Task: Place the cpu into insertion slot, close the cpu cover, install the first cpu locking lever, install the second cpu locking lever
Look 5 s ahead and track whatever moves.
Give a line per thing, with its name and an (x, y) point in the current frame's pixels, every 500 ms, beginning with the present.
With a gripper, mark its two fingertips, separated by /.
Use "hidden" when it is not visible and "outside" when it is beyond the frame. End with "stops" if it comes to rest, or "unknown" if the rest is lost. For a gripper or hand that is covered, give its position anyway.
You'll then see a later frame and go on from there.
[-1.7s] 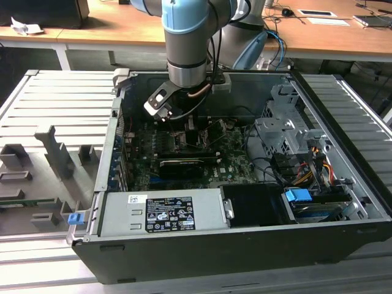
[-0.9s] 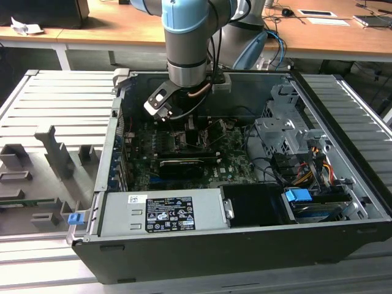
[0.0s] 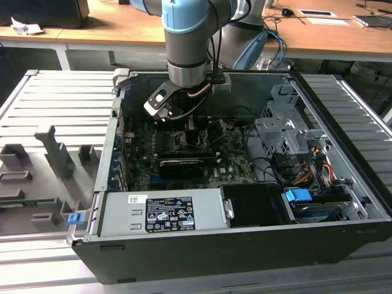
gripper: (191, 149)/(190, 135) (191, 149)/(190, 135) (191, 150)/(190, 134) (191, 150)/(190, 134) (191, 149)/(190, 136) (191, 148)/(190, 137) (191, 148)/(190, 136) (191, 148)/(190, 136) (191, 149)/(190, 136) (191, 143)/(191, 138) (191, 141)/(191, 140)

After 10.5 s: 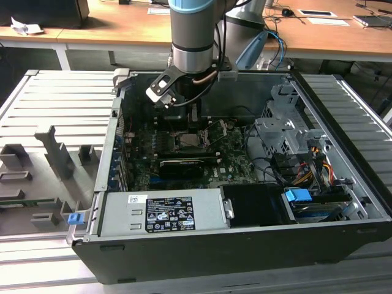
gripper: (192, 134)/(192, 134) (192, 134)/(192, 134) (192, 134)/(192, 134) (192, 134)/(192, 134) (193, 133)/(193, 132) (193, 130)/(193, 130) (193, 129)/(193, 128) (193, 127)/(193, 127) stops

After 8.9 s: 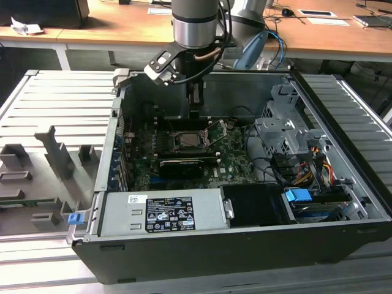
gripper: (194, 120)/(194, 119) (194, 119)/(194, 119) (194, 119)/(194, 119) (194, 119)/(194, 118) (194, 118)/(194, 118) (194, 117)/(194, 117) (195, 115)/(195, 115) (198, 115)/(198, 115) (200, 115)/(199, 115) (201, 115)/(201, 115) (203, 115)/(203, 115)

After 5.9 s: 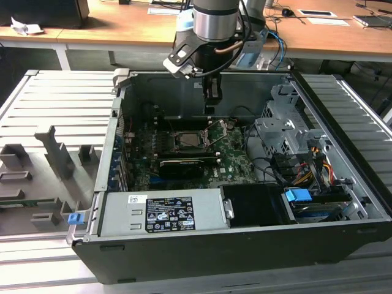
gripper: (208, 115)/(208, 115) (211, 115)/(211, 115) (213, 115)/(213, 115) (219, 115)/(219, 115) (224, 117)/(223, 117) (224, 118)/(224, 118) (229, 121)/(229, 121) (233, 124)/(233, 124) (235, 127)/(235, 127) (233, 129)/(233, 129) (225, 127)/(225, 127)

